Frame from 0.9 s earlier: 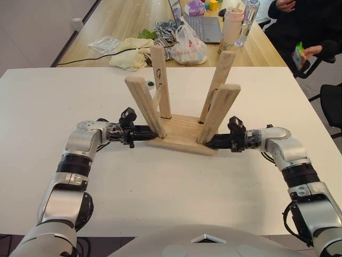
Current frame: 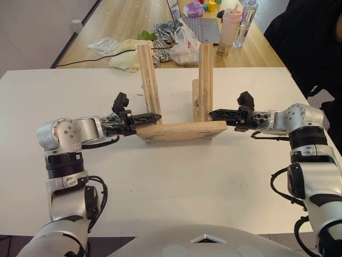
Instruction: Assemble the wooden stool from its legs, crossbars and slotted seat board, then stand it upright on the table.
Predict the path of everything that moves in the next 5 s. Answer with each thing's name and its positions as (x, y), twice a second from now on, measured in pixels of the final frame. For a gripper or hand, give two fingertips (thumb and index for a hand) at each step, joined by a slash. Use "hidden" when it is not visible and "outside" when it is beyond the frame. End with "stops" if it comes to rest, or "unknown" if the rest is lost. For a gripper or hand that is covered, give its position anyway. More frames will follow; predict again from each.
wooden stool: (180, 104) (185, 99) (193, 97) (193, 97) (194, 96) (190, 93) (184, 94) (187, 80) (179, 75) (174, 77) (174, 77)
white tissue: hidden hidden hidden hidden hidden hidden (272, 28) (277, 35) hidden hidden hidden
left gripper: (161, 116)/(159, 118) (144, 100)/(137, 97) (144, 111)/(131, 99) (160, 113)/(151, 100) (167, 114)/(162, 106) (156, 102)/(152, 100) (161, 100)/(157, 105) (162, 69)/(158, 77) (143, 67)/(134, 64) (128, 87)/(118, 79) (121, 106)/(117, 106)
right gripper: (209, 114)/(212, 117) (213, 97)/(216, 99) (221, 106)/(225, 104) (215, 125)/(222, 112) (213, 127)/(220, 119) (220, 115)/(225, 112) (234, 91)/(237, 96) (233, 69)/(235, 76) (207, 60)/(211, 69) (207, 75)/(211, 83) (234, 98)/(237, 102)
hand on the left: outside outside (242, 8)/(239, 4) (201, 5)/(195, 7) (202, 6)/(196, 8) outside (274, 25)/(269, 28) (277, 31)/(273, 34) (272, 30)/(270, 34) (256, 23)/(252, 25) (231, 10)/(225, 10)
hand on the right: outside outside (265, 4)/(261, 7) outside outside outside (273, 26)/(270, 31) (278, 34)/(275, 38) (276, 38)/(275, 41) outside outside

